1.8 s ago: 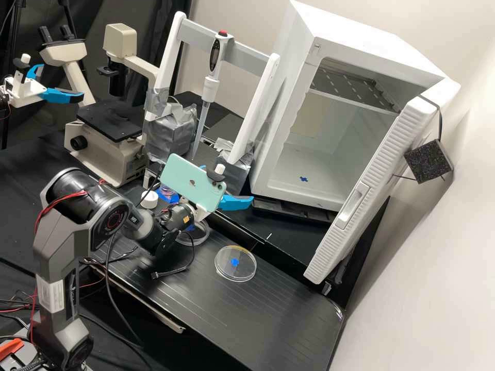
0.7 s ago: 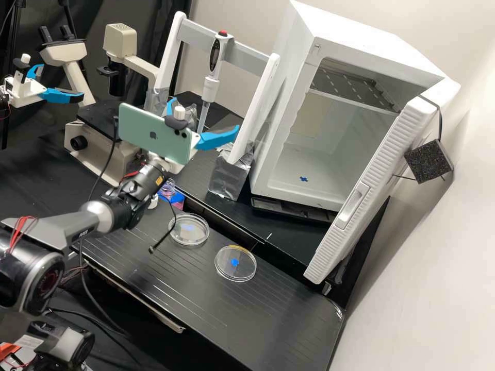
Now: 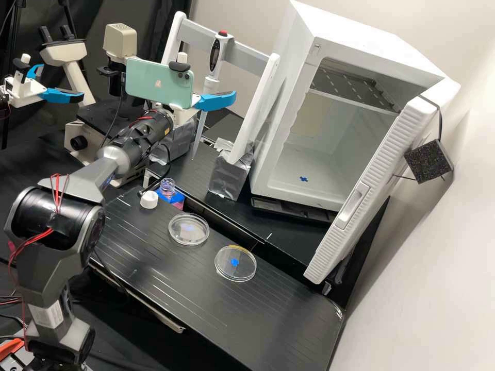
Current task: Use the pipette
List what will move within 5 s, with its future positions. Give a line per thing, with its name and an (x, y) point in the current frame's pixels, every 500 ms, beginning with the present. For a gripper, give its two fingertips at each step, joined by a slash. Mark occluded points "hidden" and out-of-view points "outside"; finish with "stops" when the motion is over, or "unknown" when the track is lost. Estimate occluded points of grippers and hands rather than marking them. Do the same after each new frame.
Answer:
white pipette with red button: (210, 87) (210, 87) (210, 87) (210, 87) (210, 87) (210, 86) (209, 86) (207, 81) (210, 73) (214, 76) (206, 90)
robot's right gripper: (231, 96)/(179, 79) (219, 87)/(205, 84) (226, 89)/(212, 85) (226, 90)/(212, 85) (221, 87)/(207, 83) (221, 87)/(207, 83) (219, 87)/(205, 82) (214, 81)/(200, 76) (219, 75)/(204, 70) (224, 75)/(209, 68) (216, 93)/(201, 84)

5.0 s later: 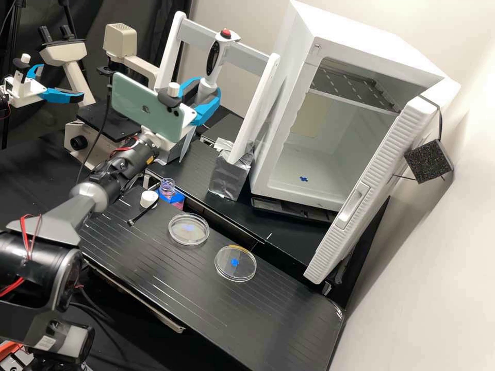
white pipette with red button: (206, 90) (190, 100) (188, 110) (186, 119) (184, 124) (180, 127) (178, 137) (180, 143) (181, 141) (185, 133) (190, 119)
robot's right gripper: (216, 93)/(201, 84) (199, 102)/(185, 94) (196, 112)/(182, 105) (195, 121)/(181, 115) (194, 126)/(180, 119) (188, 128)/(174, 121) (187, 138)/(174, 132) (188, 146)/(175, 139) (189, 146)/(176, 139) (193, 136)/(180, 128) (203, 126)/(189, 116)

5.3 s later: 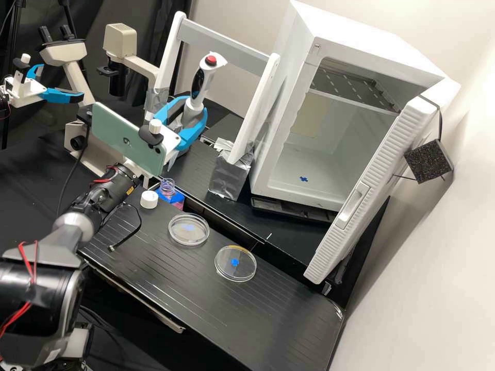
white pipette with red button: (193, 111) (202, 128) (225, 173) (222, 178) (219, 175) (194, 122) (170, 69) (180, 57) (194, 53) (199, 63) (207, 83)
robot's right gripper: (202, 114)/(187, 103) (211, 127)/(193, 117) (237, 178)/(222, 164) (234, 185)/(219, 170) (232, 183)/(217, 168) (215, 148)/(198, 137) (176, 71)/(156, 68) (205, 59)/(187, 56) (210, 52)/(193, 48) (210, 64)/(194, 59) (215, 85)/(201, 78)

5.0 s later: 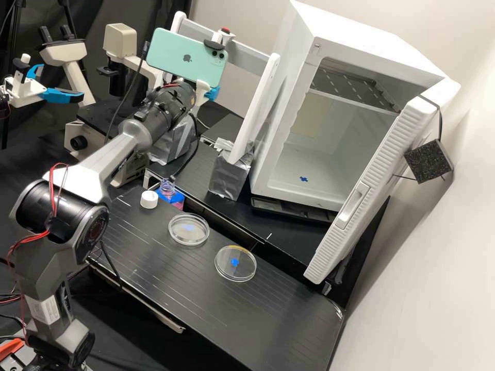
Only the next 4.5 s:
white pipette with red button: (207, 83) (205, 77) (204, 71) (202, 68) (202, 76) (204, 84) stops
robot's right gripper: (215, 85)/(201, 78) (198, 72)/(183, 67) (213, 53)/(197, 47) (212, 66)/(196, 60) (211, 73)/(195, 68) (216, 83)/(201, 78) (222, 87)/(196, 77) (235, 89)/(181, 69) (231, 99)/(177, 74) (238, 156)/(186, 121)

